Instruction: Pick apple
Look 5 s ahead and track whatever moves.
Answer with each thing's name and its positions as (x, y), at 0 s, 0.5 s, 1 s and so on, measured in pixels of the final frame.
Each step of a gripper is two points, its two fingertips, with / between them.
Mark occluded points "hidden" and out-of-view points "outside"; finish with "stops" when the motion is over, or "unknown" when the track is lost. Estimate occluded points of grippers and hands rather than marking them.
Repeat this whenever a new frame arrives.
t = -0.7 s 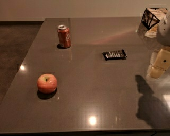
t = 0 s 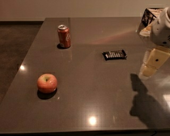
red apple: (47, 83) (47, 83) (47, 83) (47, 83) (47, 83) (47, 83) (47, 83) (47, 83) (47, 84) (51, 80) (60, 67)
robot gripper: (142, 78)/(140, 34) (120, 78)/(119, 36) (97, 78)/(98, 38) (81, 87)/(82, 47) (69, 92)/(70, 53) (59, 96)/(61, 56) (52, 100)/(53, 60) (46, 103)/(48, 68) (45, 99)/(46, 74) (48, 91)/(49, 72) (57, 78)/(57, 58)

